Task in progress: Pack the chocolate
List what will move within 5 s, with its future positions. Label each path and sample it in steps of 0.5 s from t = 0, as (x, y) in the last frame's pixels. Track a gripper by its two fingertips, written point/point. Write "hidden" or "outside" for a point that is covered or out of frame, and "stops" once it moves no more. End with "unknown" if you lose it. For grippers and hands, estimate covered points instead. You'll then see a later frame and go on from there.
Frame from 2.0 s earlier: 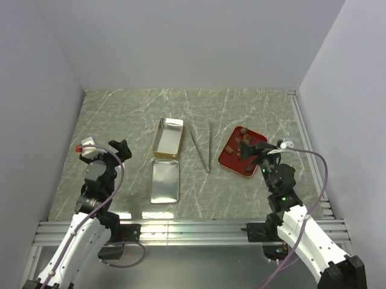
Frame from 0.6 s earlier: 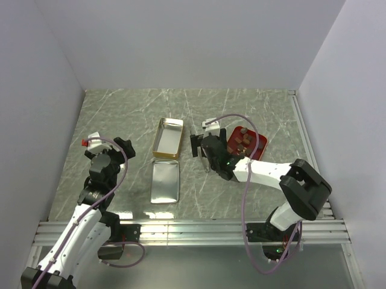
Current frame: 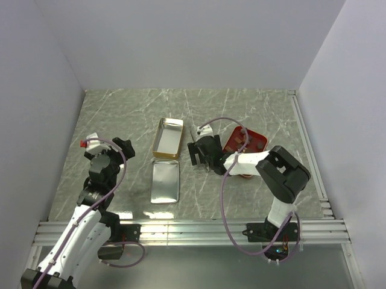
metal tongs: (203, 148) (203, 148) (203, 146) (207, 141) (217, 158) (233, 172) (237, 173) (234, 170) stops
robot's left gripper: (110, 149)/(128, 140) (109, 149)/(127, 140) (112, 148)/(130, 140) (112, 145)/(130, 138) (114, 145)/(132, 139) (117, 146)/(135, 140) stops
robot's right gripper: (194, 155)/(212, 150) (194, 154)/(211, 149) (198, 153)/(207, 151) (201, 141)/(210, 140) (212, 163)/(221, 161) (228, 178)/(239, 177) (232, 177)/(241, 177) (228, 173)/(237, 172) (229, 171)/(238, 171) (228, 173)/(236, 172) (229, 174)/(234, 173)

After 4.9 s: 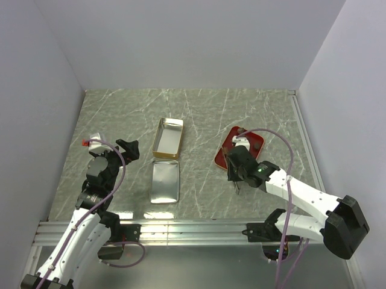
metal tongs: (232, 170) (233, 168) (224, 163) (196, 156) (183, 154) (181, 153) (193, 151) (224, 165) (240, 173) stops
light brown rectangular chocolate: (226, 151) (226, 148) (216, 142) (185, 136) (172, 135) (169, 140) stops
robot's right gripper: (229, 174)/(234, 173) (231, 173)/(236, 172) (224, 166)/(229, 165) (194, 162)/(198, 160) (181, 159)/(186, 158) (180, 159)/(187, 156) (188, 156)/(195, 154) (221, 169)/(228, 168) (235, 176)/(245, 177) stops

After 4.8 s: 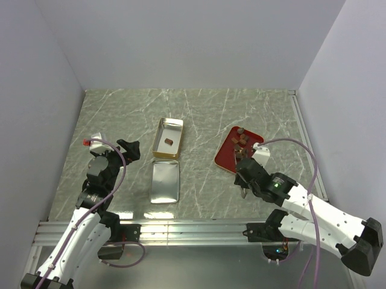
metal tongs: (242, 173) (241, 173) (241, 173) (232, 171) (210, 163) (188, 155) (181, 152) (187, 152) (214, 161) (238, 168) (246, 170)
dark chocolate piece: (239, 156) (239, 156) (239, 155) (229, 152) (203, 143) (177, 135) (165, 138) (158, 142) stops
robot's right gripper: (237, 176)/(247, 177) (236, 176)/(245, 177) (237, 177)/(243, 178) (236, 173)/(242, 174) (215, 168)/(221, 168) (185, 159)/(190, 158) (176, 158)/(183, 156) (180, 156)/(187, 154) (207, 163)/(215, 162) (234, 171)/(242, 172) (244, 172)/(252, 174)

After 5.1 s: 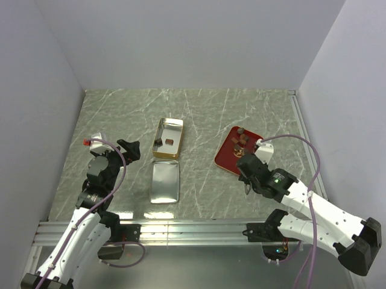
metal tongs: (247, 170) (245, 169) (245, 169) (245, 169) (245, 169) (245, 169) (244, 169) (244, 170) (245, 169) (239, 167) (214, 158)
dark chocolate piece: (245, 152) (245, 152) hidden hidden hidden hidden hidden hidden (244, 148) (236, 146) (206, 137)
robot's right gripper: (243, 172)/(252, 174) (240, 172)/(250, 174) (240, 171)/(249, 173) (241, 171)/(250, 173) (240, 172)/(250, 174) (241, 172)/(251, 175) (241, 172)/(250, 174) (241, 172)/(247, 174) (242, 171)/(247, 172) (240, 170)/(245, 171) (212, 163)/(217, 163)

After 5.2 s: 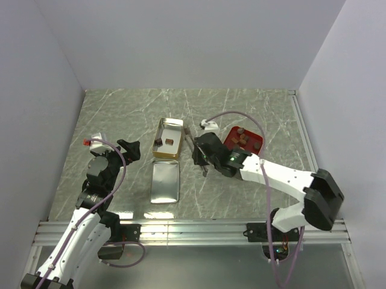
metal tongs: (196, 151) (187, 148) (185, 147) (210, 157) (233, 165) (241, 166) stops
dark chocolate piece: (187, 131) (174, 135) (163, 138) stops
robot's right gripper: (193, 156)/(198, 155) (177, 154)/(184, 152) (179, 151)/(187, 150) (204, 160)/(212, 159) (230, 169)/(239, 169) (239, 170)/(248, 171) (238, 167)/(247, 168) stops

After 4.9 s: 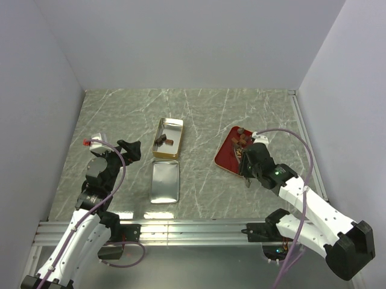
metal tongs: (242, 164) (230, 162) (211, 155) (190, 147) (185, 144) (195, 146) (217, 151) (236, 157) (242, 162) stops
dark square chocolate: (236, 146) (222, 145) (202, 142) (180, 139) (171, 137) stops
robot's right gripper: (239, 168)/(245, 168) (231, 165)/(237, 166) (197, 153)/(202, 153) (183, 152)/(189, 150) (178, 150)/(186, 148) (187, 150)/(195, 149) (219, 157)/(227, 156) (233, 160)/(241, 161) (238, 163)/(246, 165) stops

